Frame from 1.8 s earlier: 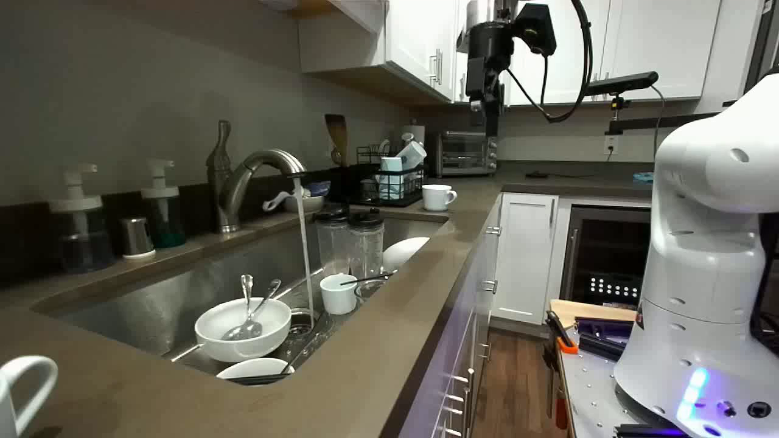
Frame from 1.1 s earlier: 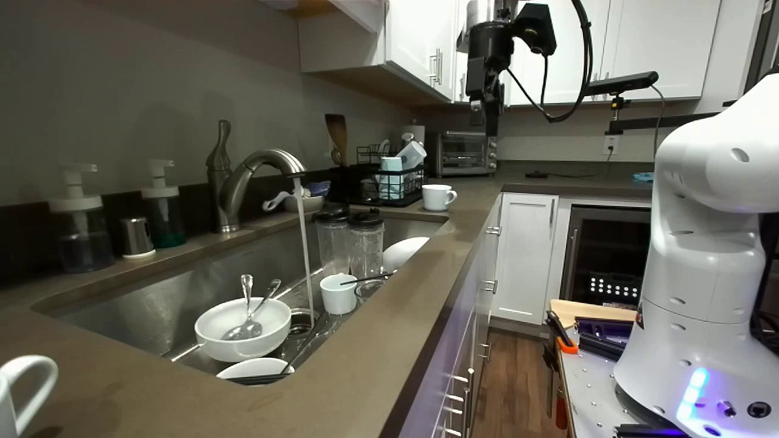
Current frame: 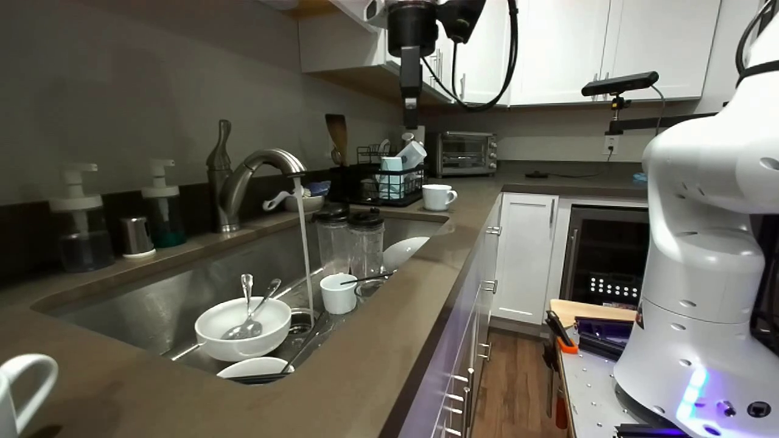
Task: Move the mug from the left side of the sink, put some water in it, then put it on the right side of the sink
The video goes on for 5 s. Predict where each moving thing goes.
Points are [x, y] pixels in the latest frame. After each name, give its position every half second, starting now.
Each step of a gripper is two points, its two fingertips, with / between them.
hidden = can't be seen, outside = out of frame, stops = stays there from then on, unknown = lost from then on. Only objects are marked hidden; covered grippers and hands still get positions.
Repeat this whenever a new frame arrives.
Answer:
gripper: [415, 130]/[413, 128] [350, 135]/[360, 135] [329, 143]/[346, 143] [305, 159]/[340, 161] [296, 185]/[348, 190] [249, 203]/[309, 209] [173, 236]/[237, 240] [125, 280]/[185, 280] [61, 311]/[125, 317] [65, 308]/[127, 315] [65, 318]/[130, 324]

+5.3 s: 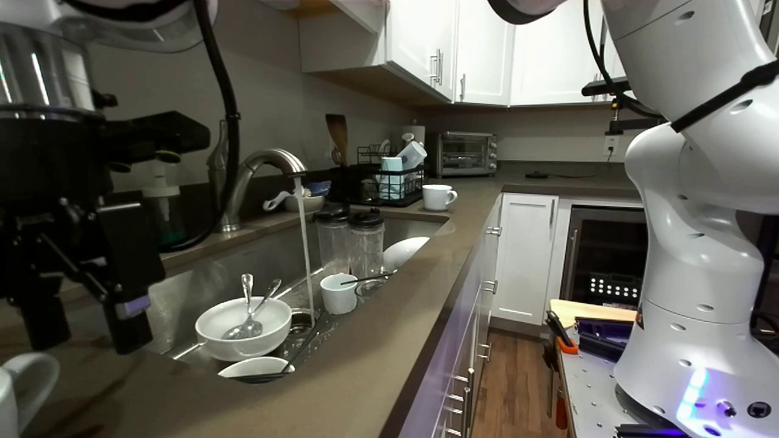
white mug: [10, 402] [10, 402] [10, 402] [10, 402] [10, 402] hidden hidden hidden [5, 401] [9, 373] [58, 337]
gripper: [61, 343]/[133, 347] [39, 360]/[124, 364] [20, 364]/[108, 370] outside/[82, 395] outside/[61, 415] outside/[51, 426] outside outside [53, 404]/[71, 403] [54, 360]/[72, 360] [114, 317]/[126, 318]

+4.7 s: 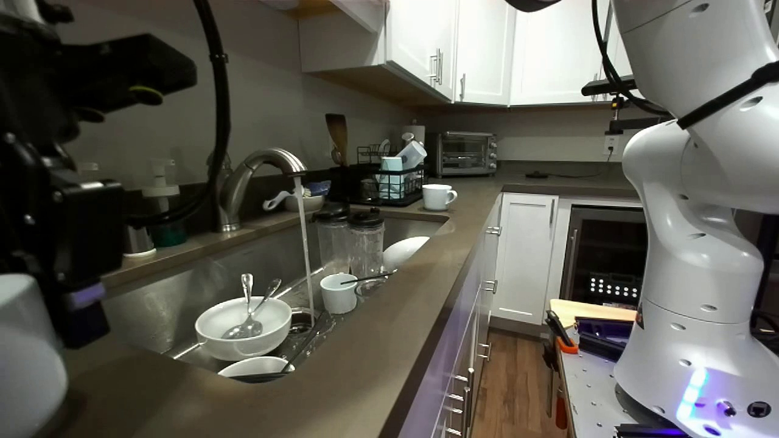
white mug: [12, 358] [99, 320] [186, 281] [260, 249] [278, 242] [281, 227] [283, 211] [284, 224] [290, 229] [289, 232] [282, 239]
gripper: [76, 341]/[91, 341] [157, 301]/[168, 303] [254, 276]/[262, 278] [314, 252]/[320, 254] [327, 243]/[332, 245] [326, 231]/[330, 232] [324, 209]/[326, 209] [321, 230]/[322, 231] [327, 233]/[327, 234] [327, 235]/[327, 237] [319, 245]/[318, 246]

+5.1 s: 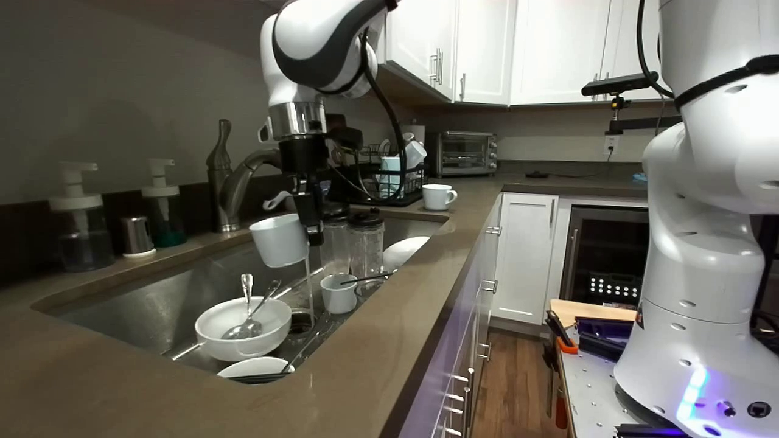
white mug: [281, 240] [285, 245] [300, 247] [305, 248] [308, 247] [309, 246] [311, 244] [314, 238] stops
gripper: [319, 244]/[317, 246] [322, 249]/[320, 251] [335, 252]/[333, 254] [342, 251]/[340, 253] [342, 251]/[341, 253] [343, 250]/[341, 252] [345, 248]/[343, 249] stops

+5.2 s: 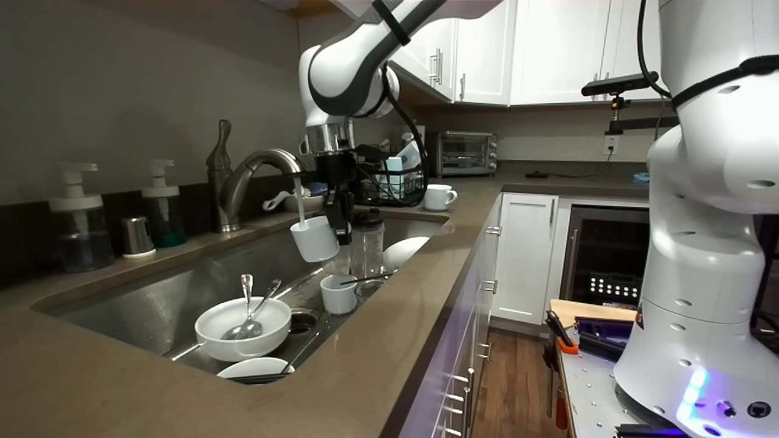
white mug: [316, 238] [316, 238] [324, 243] [332, 248] [343, 245] [354, 239] [365, 233] [366, 230] [354, 226] [343, 225] [348, 228]
gripper: [347, 243]/[345, 245] [347, 243]/[345, 245] [347, 243]/[346, 245] [360, 252]/[358, 254] [381, 246]/[378, 248] [393, 237]/[391, 240] [393, 237]/[391, 241] [400, 233]/[397, 238] [384, 232]/[381, 236] [372, 239]/[369, 241] [379, 243]/[377, 245]

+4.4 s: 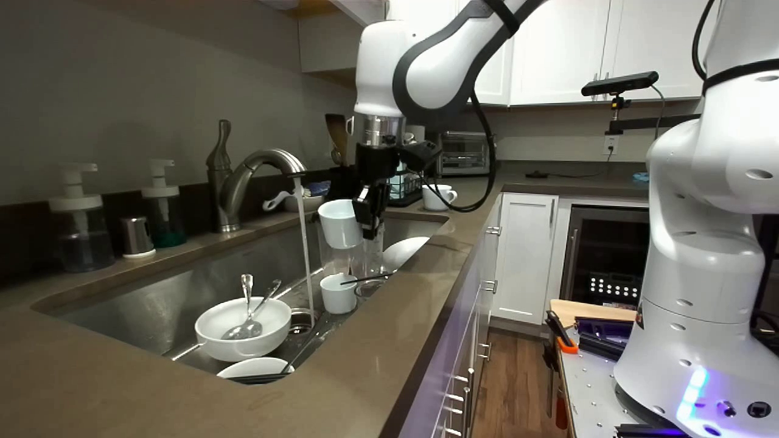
white mug: [342, 224] [347, 227] [351, 231] [361, 227] [373, 217] [380, 213] [381, 213] [382, 213] [388, 214] [397, 210] [400, 198]
gripper: [372, 236]/[369, 239] [379, 244]/[377, 246] [379, 243]/[377, 245] [391, 240]/[388, 241] [400, 228]/[397, 229] [408, 226]/[405, 226] [408, 226]/[405, 226] [408, 226]/[405, 227] [415, 227]/[412, 227] [422, 223]/[419, 223] [423, 212]/[419, 212]

